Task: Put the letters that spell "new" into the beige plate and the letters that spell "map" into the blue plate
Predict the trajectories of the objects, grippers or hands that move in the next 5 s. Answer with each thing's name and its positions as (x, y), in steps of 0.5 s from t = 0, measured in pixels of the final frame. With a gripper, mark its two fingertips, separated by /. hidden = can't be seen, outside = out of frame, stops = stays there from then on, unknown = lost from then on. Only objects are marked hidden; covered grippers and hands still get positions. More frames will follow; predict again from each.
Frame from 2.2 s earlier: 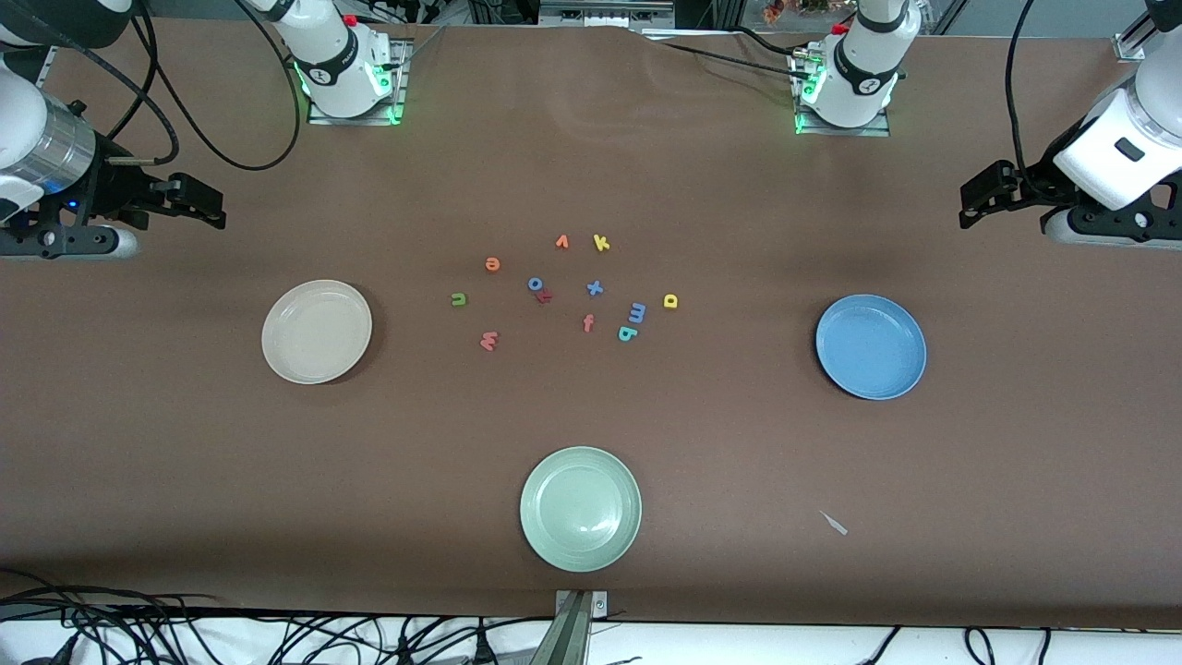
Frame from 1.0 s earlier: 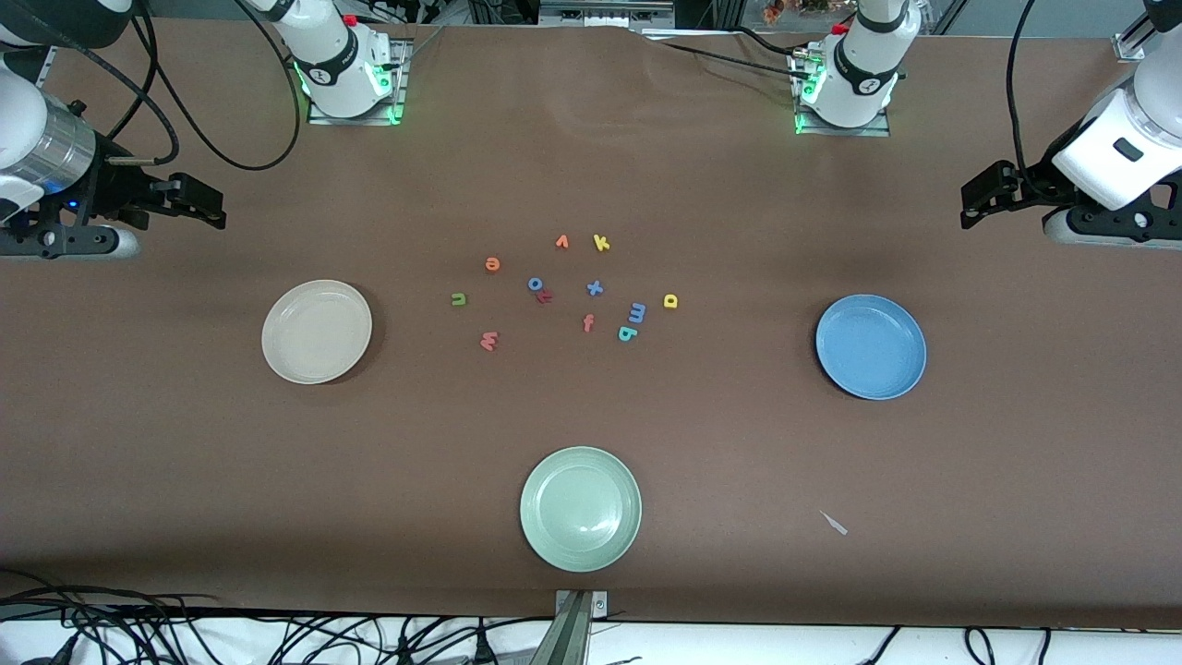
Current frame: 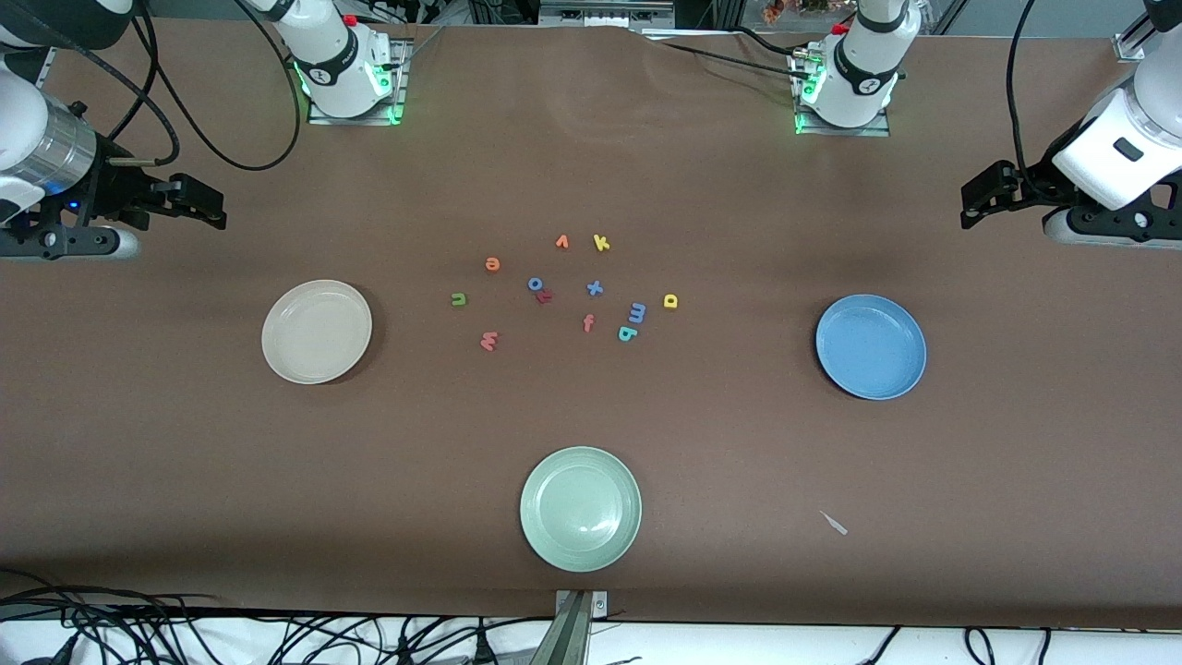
robot's left gripper: (963, 223)/(1038, 227) (961, 222)/(1036, 227) (961, 222)/(1036, 227) (958, 221)/(1033, 226) (957, 219)/(1031, 224) (957, 219)/(1032, 224) (958, 219)/(1033, 224) (952, 218)/(1027, 224) (951, 209)/(1026, 215) (954, 209)/(1030, 215) (932, 209)/(1007, 217)
robot's right gripper: (152, 224)/(222, 223) (150, 224)/(220, 224) (151, 225)/(221, 224) (154, 225)/(222, 225) (155, 225)/(223, 225) (158, 226)/(226, 225) (184, 237)/(249, 229) (238, 245)/(301, 233) (304, 272)/(363, 260) (359, 286)/(412, 276) (400, 285)/(450, 277)

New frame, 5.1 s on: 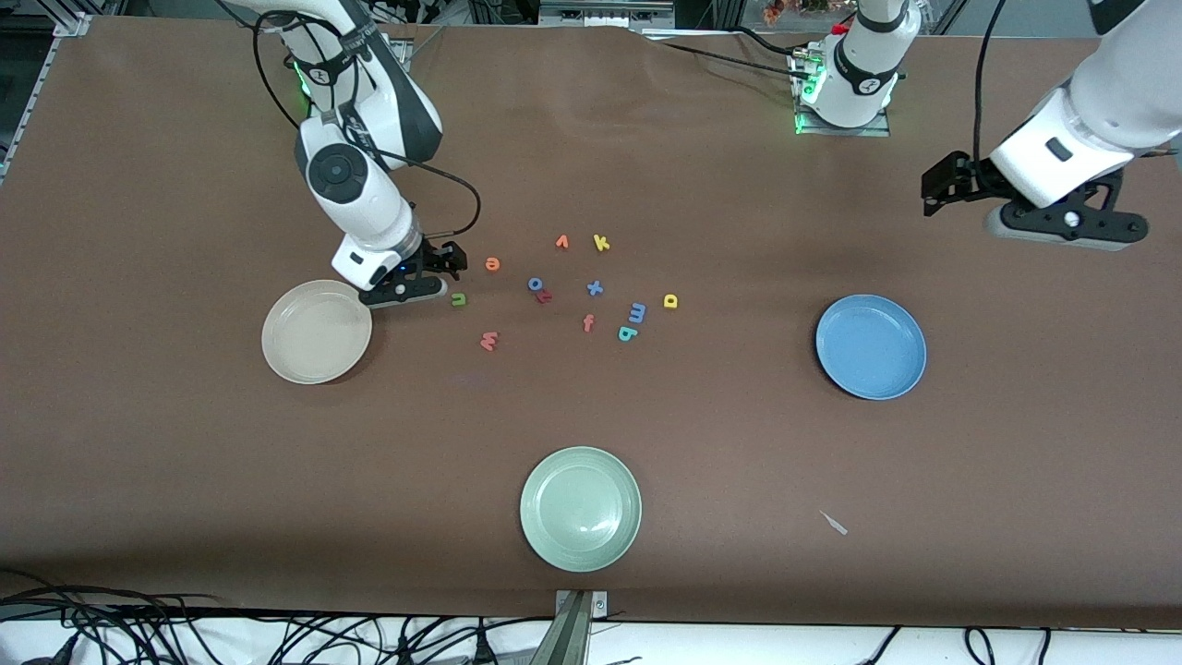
green letter n: (458, 299) hidden hidden (458, 299) hidden hidden hidden hidden hidden hidden (349, 331)
robot's left gripper: (925, 210)/(999, 219) (828, 248)/(891, 266) (722, 303)/(778, 317) (639, 310)/(688, 320) (617, 304)/(663, 312) (626, 308)/(658, 315) (633, 310)/(647, 313) (645, 319)/(658, 322) (739, 337)/(753, 341) (839, 353)/(852, 359) (849, 345)/(872, 357)
robot's right gripper: (405, 285)/(454, 277) (422, 295)/(468, 288) (433, 297)/(476, 294) (445, 300)/(479, 299) (449, 303)/(473, 303) (451, 303)/(468, 302) (452, 302)/(465, 302) (440, 305)/(454, 305) (387, 317)/(401, 316) (352, 326)/(366, 323) (322, 334)/(362, 326)

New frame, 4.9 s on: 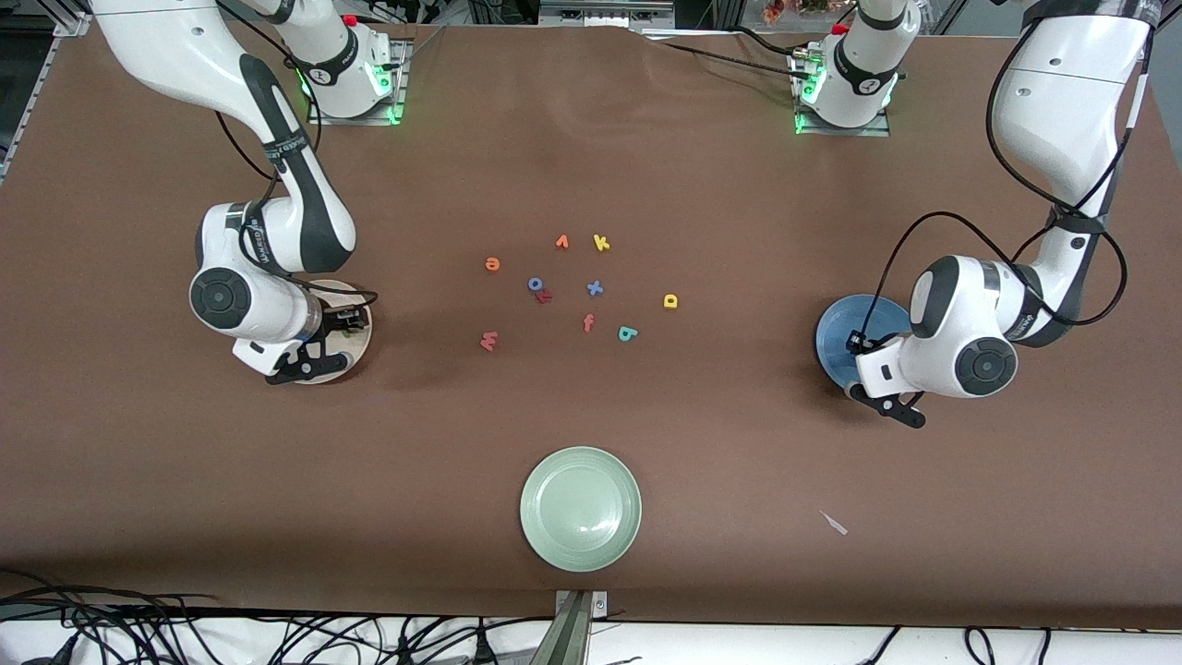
robot's left gripper: (852, 346)/(871, 356) (799, 330)/(846, 351) (687, 309)/(737, 316) (650, 298)/(694, 308) (652, 293)/(690, 303) (667, 301)/(680, 304) (729, 316)/(744, 319) (834, 323)/(848, 329) (874, 325)/(887, 332) (857, 322)/(869, 329) (855, 320)/(867, 327)
robot's right gripper: (324, 333)/(358, 325) (359, 329)/(407, 328) (412, 327)/(458, 336) (453, 333)/(496, 349) (466, 338)/(506, 352) (479, 340)/(501, 348) (485, 341)/(497, 345) (456, 333)/(470, 336) (401, 330)/(415, 332) (373, 311)/(387, 313) (349, 310)/(363, 312)

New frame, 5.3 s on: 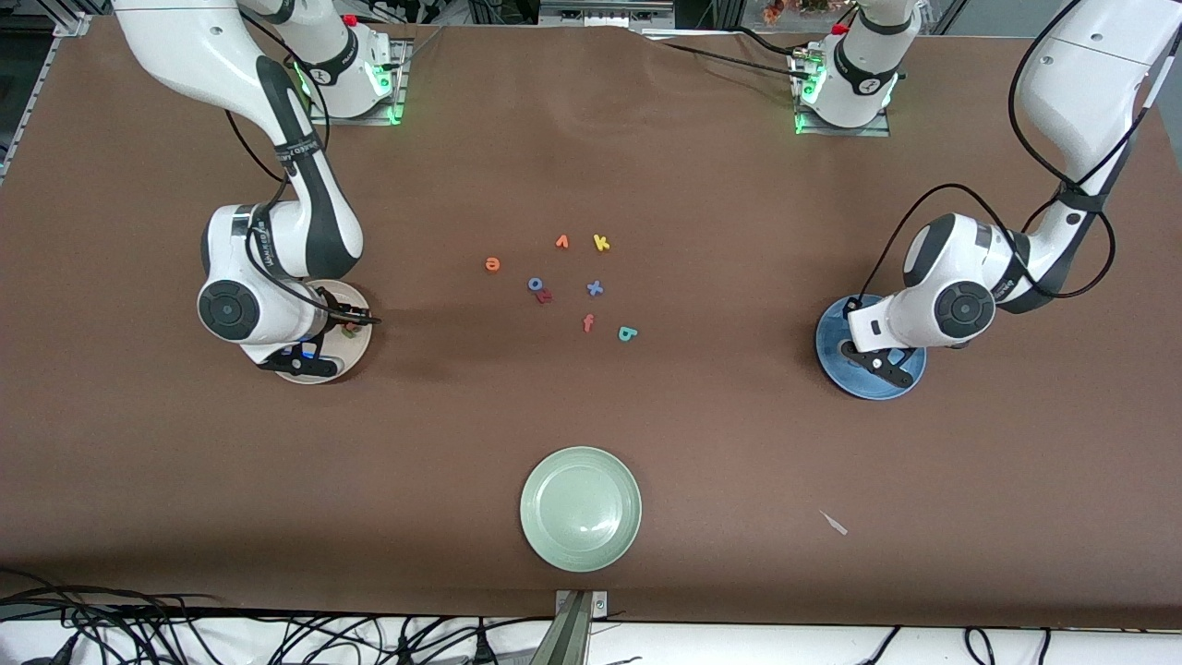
robot's left gripper: (852, 320)/(869, 330) (832, 323)/(874, 349) (811, 327)/(855, 352) (777, 329)/(823, 350) (696, 331)/(744, 336) (653, 322)/(700, 322) (623, 323)/(671, 329) (617, 328)/(663, 341) (609, 322)/(654, 336) (606, 319)/(650, 333) (614, 326)/(642, 335)
robot's right gripper: (333, 311)/(359, 315) (329, 300)/(378, 307) (396, 277)/(443, 288) (462, 247)/(506, 258) (472, 249)/(515, 257) (472, 257)/(513, 263) (475, 263)/(509, 268) (477, 266)/(502, 270) stops

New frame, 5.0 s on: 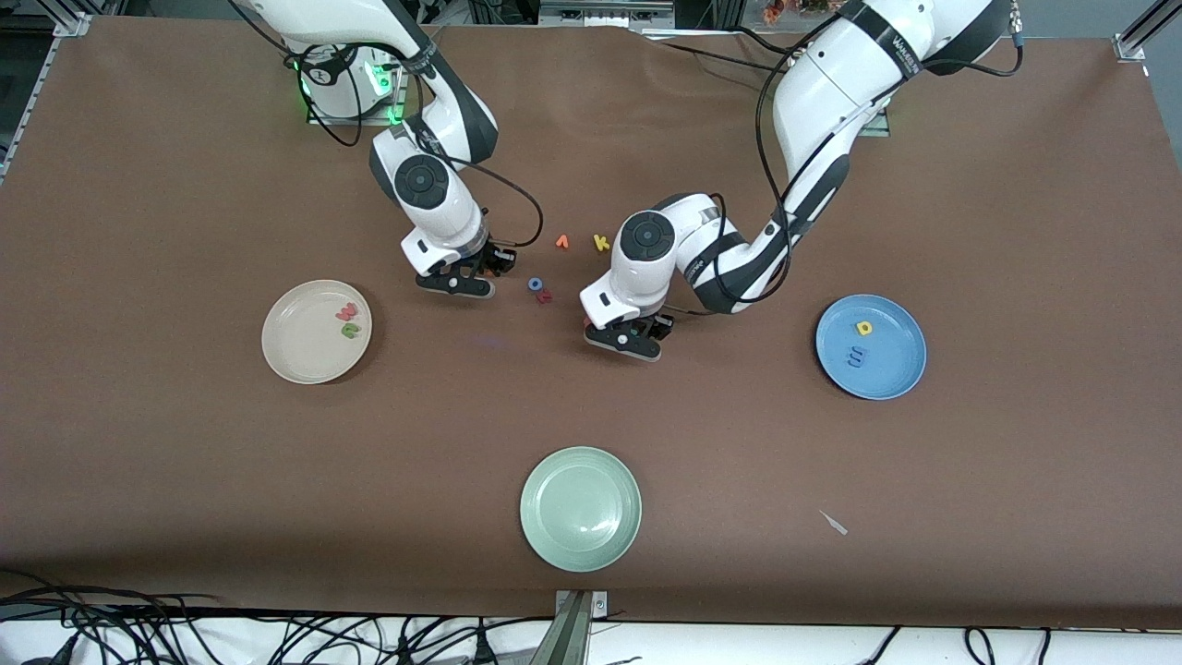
robot's left gripper: (614, 326)/(642, 334) (618, 330)/(635, 335) (634, 349)/(651, 353) (698, 362)/(717, 364) (782, 346)/(802, 350) (838, 336)/(857, 345) (867, 330)/(884, 338) (855, 332)/(871, 340) (830, 325)/(852, 336) (831, 328)/(878, 350) (848, 339)/(905, 364)
robot's right gripper: (483, 271)/(496, 273) (437, 280)/(451, 280) (371, 299)/(385, 296) (330, 309)/(344, 304) (309, 319)/(348, 307) (317, 303)/(367, 293) (312, 286)/(364, 278) (295, 265)/(352, 259) (280, 262)/(341, 258) (235, 247)/(300, 245) (173, 211)/(241, 211)

